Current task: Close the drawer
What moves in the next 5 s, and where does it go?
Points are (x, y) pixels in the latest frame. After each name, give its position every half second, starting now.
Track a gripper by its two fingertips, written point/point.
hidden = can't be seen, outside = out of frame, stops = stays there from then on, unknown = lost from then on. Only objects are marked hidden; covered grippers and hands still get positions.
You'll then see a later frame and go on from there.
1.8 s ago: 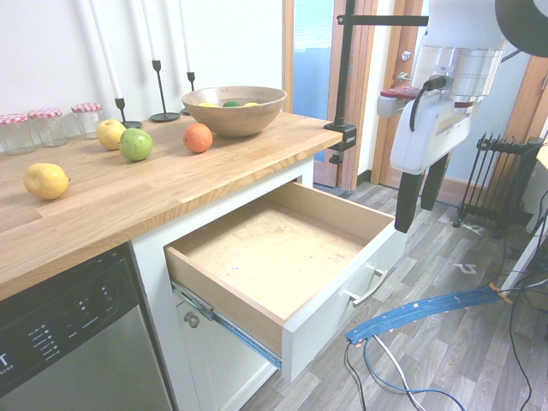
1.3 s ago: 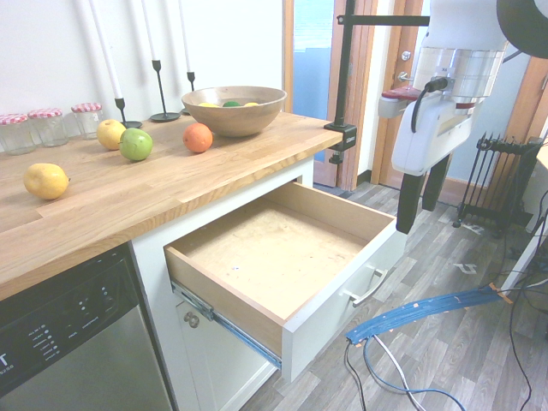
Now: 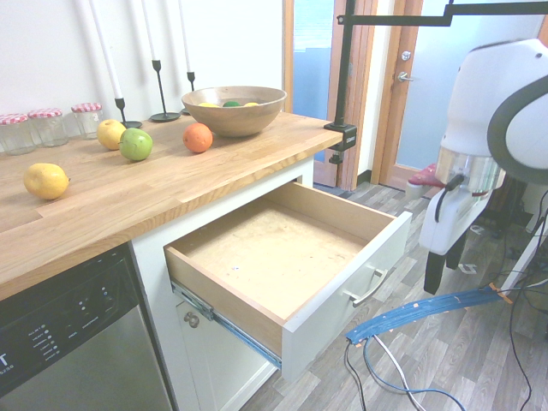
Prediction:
white-fronted wooden drawer: (285, 267) (285, 267) (285, 267) (285, 267) (285, 267) (285, 267) (284, 267) (284, 266) (274, 261) (263, 255) (252, 249)
robot gripper: (430, 292)/(451, 268) (432, 328)/(449, 303) (423, 337)/(433, 317) (419, 332)/(427, 317) (414, 326)/(420, 317) (406, 321)/(410, 316) (392, 315)/(395, 311) (377, 309)/(381, 307) (359, 300)/(363, 298) (340, 288)/(344, 285) (321, 275)/(324, 273)

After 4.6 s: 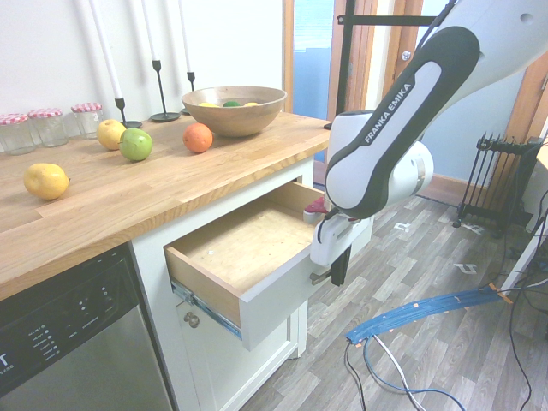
white-fronted wooden drawer: (260, 253) (250, 248) (241, 243) (236, 241) (231, 238) (226, 235) stops
robot gripper: (337, 285)/(340, 283) (317, 273)/(320, 271) (299, 262)/(303, 260) (289, 257)/(293, 256) (279, 253)/(283, 251) (272, 250)/(275, 248) (271, 250)/(275, 248) (271, 250)/(275, 248) (268, 252)/(279, 245) (269, 256)/(287, 243) (290, 265)/(312, 248)

